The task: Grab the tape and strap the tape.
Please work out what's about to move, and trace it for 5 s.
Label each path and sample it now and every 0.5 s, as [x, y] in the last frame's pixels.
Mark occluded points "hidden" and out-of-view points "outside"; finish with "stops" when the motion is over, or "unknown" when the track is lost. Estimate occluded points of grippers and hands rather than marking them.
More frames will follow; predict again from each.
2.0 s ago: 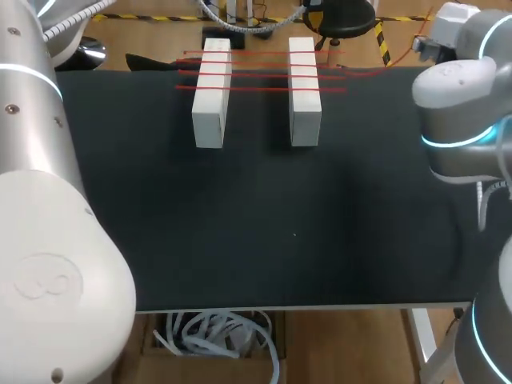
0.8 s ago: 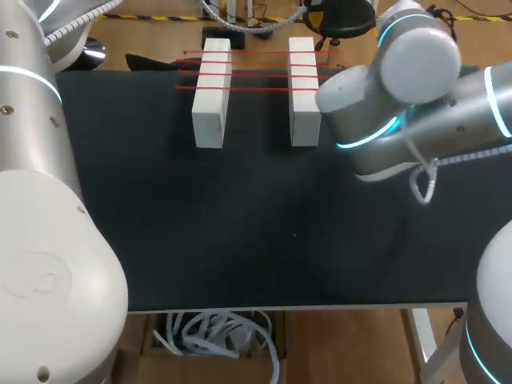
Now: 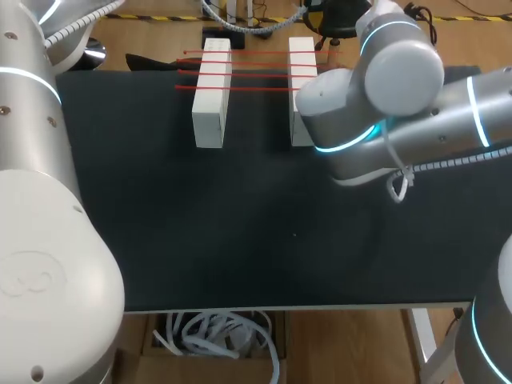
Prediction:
red cable tie: [376, 53] [376, 54] [373, 53] [370, 51] [366, 43] [368, 45] [368, 44] [364, 44] [361, 43] stops
robot's right gripper: [393, 30] [399, 27] [398, 26] [397, 32] [399, 36] [395, 37] [396, 37] [397, 29] [376, 26] [368, 27] [362, 24]

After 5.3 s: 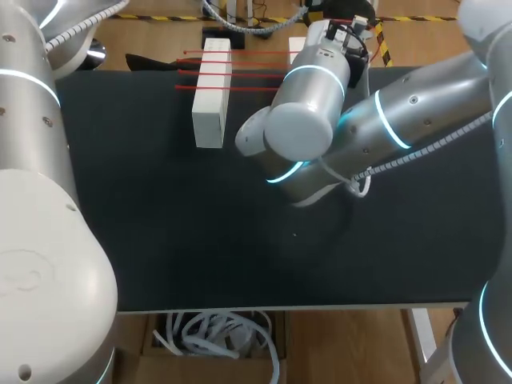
robot's right gripper: [361, 24] [370, 22] [362, 22] [360, 25] [356, 25] [353, 26] [350, 27] [345, 29] [341, 29] [338, 28] [336, 29]

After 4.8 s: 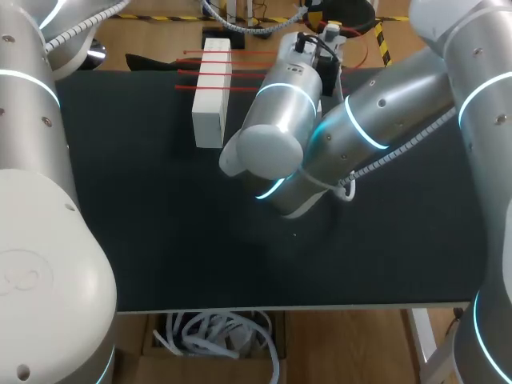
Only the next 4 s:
red cable tie: [350, 44] [350, 44] [350, 44] [350, 44] [351, 44] [351, 44] [351, 44] [337, 43] [280, 38]
robot's left gripper: [317, 18] [317, 18] [317, 18] [317, 18] [317, 18] [317, 18] [317, 18] [312, 17] [221, 14]
robot's right gripper: [336, 28] [335, 29] [332, 28] [333, 30] [336, 40] [370, 58] [409, 58] [412, 57] [414, 57]

